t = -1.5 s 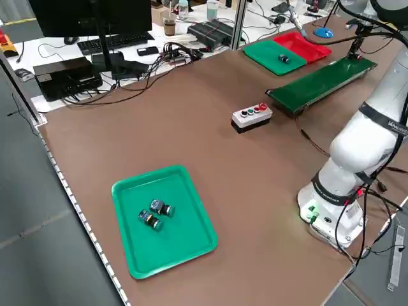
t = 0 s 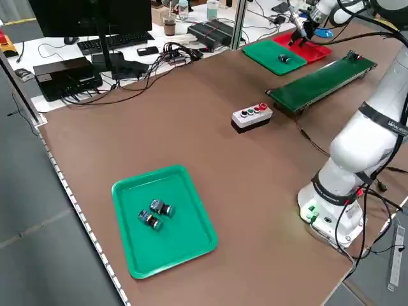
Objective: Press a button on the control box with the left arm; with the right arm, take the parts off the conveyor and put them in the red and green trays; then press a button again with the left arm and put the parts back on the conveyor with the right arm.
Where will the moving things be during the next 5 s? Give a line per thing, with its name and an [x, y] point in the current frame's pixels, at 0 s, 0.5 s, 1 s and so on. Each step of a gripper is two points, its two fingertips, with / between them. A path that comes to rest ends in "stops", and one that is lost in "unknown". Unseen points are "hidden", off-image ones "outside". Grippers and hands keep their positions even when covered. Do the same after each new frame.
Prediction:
green-capped push-button part: [284, 59] [284, 59] [284, 59] [284, 59] [284, 59] [285, 58] [297, 46] [306, 46] [309, 57] [313, 68] [313, 72]
black robot gripper: [290, 45]/[300, 46] [281, 56]/[293, 57] [281, 57]/[290, 58] [280, 57]/[287, 60] [280, 58]/[285, 61] [281, 57]/[286, 61] [293, 45]/[298, 48] [302, 45]/[307, 48] [306, 56]/[311, 59] [310, 67]/[315, 69] [311, 58]/[318, 60]

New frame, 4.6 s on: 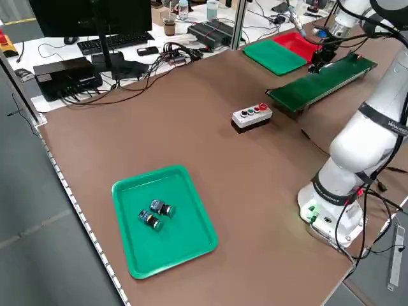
black robot gripper: [310, 69]/[316, 71] [311, 56]/[319, 57] [311, 42]/[322, 43] [312, 29]/[324, 29] outside outside outside outside outside outside outside

